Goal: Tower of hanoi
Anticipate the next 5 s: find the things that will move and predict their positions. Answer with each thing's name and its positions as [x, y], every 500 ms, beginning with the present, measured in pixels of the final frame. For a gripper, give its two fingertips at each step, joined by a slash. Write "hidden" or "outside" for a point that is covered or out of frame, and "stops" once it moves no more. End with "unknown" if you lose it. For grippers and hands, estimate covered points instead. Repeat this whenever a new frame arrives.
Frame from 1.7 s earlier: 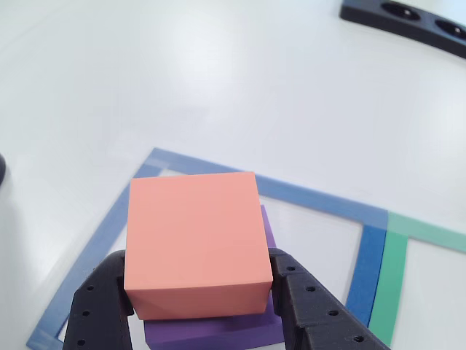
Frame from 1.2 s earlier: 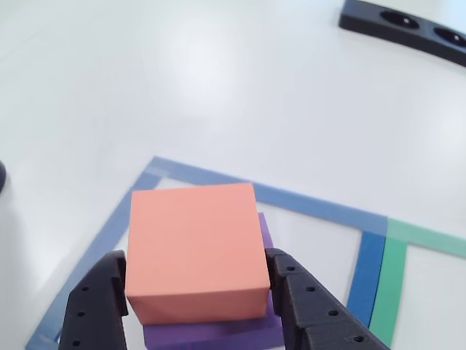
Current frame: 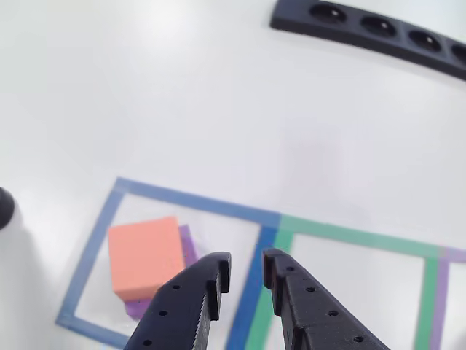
orange cube: [147, 260] [64, 207] [9, 252] hidden hidden hidden hidden hidden hidden hidden hidden
blue cube: hidden [328, 160] [247, 166] [201, 200] [172, 253] [166, 279] [181, 274] [179, 279] [194, 283] [211, 287] [227, 288]
green cube: hidden [320, 170] [245, 175] [202, 210] [176, 270] [171, 302] [185, 303] [183, 311] [197, 316] [208, 321] [212, 328]
black two-finger gripper: [226, 254]/[267, 250] [228, 254]/[267, 250] [227, 254]/[267, 250] [141, 253]/[267, 250] [94, 255]/[267, 250] [90, 256]/[267, 250] [91, 254]/[267, 249] [103, 253]/[267, 249] [136, 252]/[267, 249] [168, 250]/[268, 249] [186, 250]/[269, 250]

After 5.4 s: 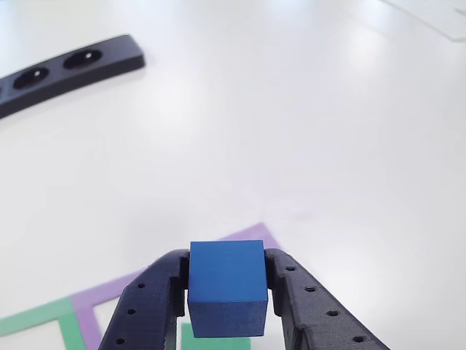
orange cube: hidden [0, 341] [49, 209] [69, 196] [40, 219] [12, 242] hidden hidden hidden hidden hidden
blue cube: [227, 288] [227, 288] [227, 288] [227, 288] [227, 288] [227, 288] [227, 288] [227, 288] [226, 288] [215, 321] [191, 318]
green cube: [216, 349] [244, 246] [310, 174] [347, 188] [397, 213] [446, 238] [465, 252] [465, 259] hidden hidden [427, 277]
black two-finger gripper: [186, 251]/[269, 250] [186, 251]/[269, 250] [186, 251]/[269, 250] [186, 251]/[269, 250] [186, 251]/[269, 250] [186, 251]/[269, 250] [186, 251]/[269, 250] [186, 251]/[269, 250] [183, 251]/[268, 250] [129, 254]/[267, 250] [129, 255]/[267, 250]

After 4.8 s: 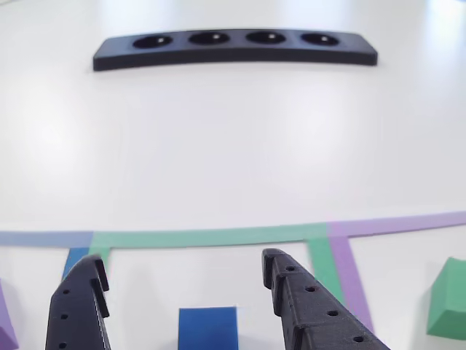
blue cube: [208, 341] [165, 284] [124, 234] [78, 223] [22, 270] hidden hidden hidden hidden hidden hidden
green cube: [465, 301] [371, 240] [281, 179] [214, 148] [173, 171] [162, 214] [173, 259] [168, 275] [163, 271] [204, 283] [214, 287]
black two-finger gripper: [96, 255]/[267, 250] [178, 254]/[267, 250] [228, 254]/[267, 250] [189, 253]/[267, 250] [121, 252]/[267, 250] [103, 254]/[267, 250] [92, 254]/[267, 249] [75, 257]/[267, 249] [85, 256]/[267, 249] [142, 251]/[268, 249] [155, 251]/[269, 250]

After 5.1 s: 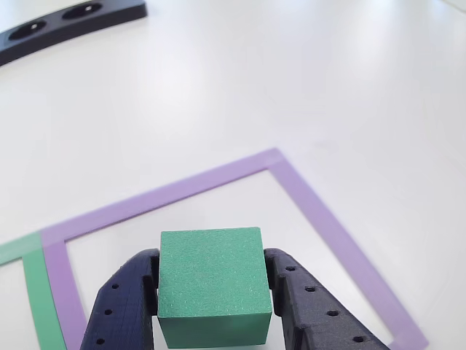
orange cube: hidden hidden [22, 245] [124, 165] [179, 161] [184, 257] [196, 295] [203, 301] [206, 319] [207, 323] [207, 326]
blue cube: hidden hidden [164, 232] [272, 196] [335, 218] [393, 328] [418, 349] hidden hidden hidden hidden
black two-finger gripper: [155, 251]/[269, 250] [155, 251]/[269, 250] [155, 251]/[269, 250] [155, 251]/[269, 250] [155, 251]/[269, 250] [155, 251]/[269, 250] [155, 251]/[269, 250] [155, 251]/[269, 250] [155, 251]/[269, 250] [148, 251]/[268, 250] [113, 253]/[267, 250]

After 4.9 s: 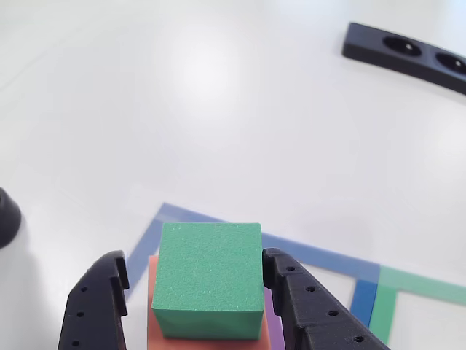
orange cube: [207, 318] [200, 344] [162, 319] [114, 214] [51, 203] [0, 222] hidden hidden hidden hidden hidden
blue cube: hidden hidden hidden [261, 218] [200, 191] [167, 221] [164, 260] [176, 267] [188, 273] [201, 275] [214, 274]
green cube: [209, 281] [202, 321] [160, 305] [107, 201] [42, 190] [0, 211] hidden hidden hidden hidden hidden
black two-finger gripper: [119, 252]/[267, 250] [118, 254]/[267, 250] [225, 253]/[267, 250] [228, 254]/[267, 250] [210, 253]/[267, 250] [127, 252]/[267, 250] [91, 255]/[267, 250] [93, 255]/[267, 250] [94, 255]/[267, 250] [123, 253]/[267, 250] [169, 251]/[267, 250]

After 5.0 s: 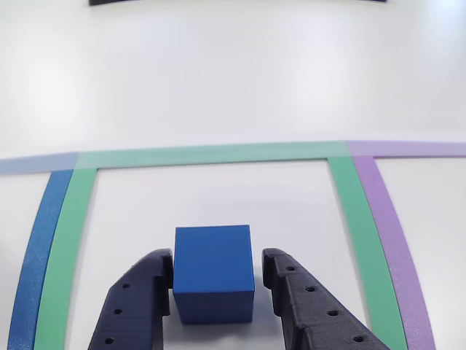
orange cube: hidden hidden [0, 332] [114, 259] [202, 188] [211, 217] [215, 279] [212, 314] [210, 339] stops
blue cube: [213, 274] [227, 273] [228, 273] [228, 273] [228, 273] [228, 273] [228, 273] [228, 273] [228, 273] [227, 273] [224, 271]
green cube: hidden hidden hidden [114, 243] [200, 173] [212, 203] [219, 257] [218, 288] [217, 311] [218, 312] [215, 307]
black two-finger gripper: [167, 251]/[267, 250] [184, 251]/[270, 250] [185, 251]/[270, 250] [185, 251]/[270, 250] [185, 251]/[270, 250] [185, 251]/[270, 250] [185, 251]/[270, 250] [185, 251]/[270, 250] [185, 251]/[270, 250] [179, 251]/[269, 250] [163, 251]/[267, 250]

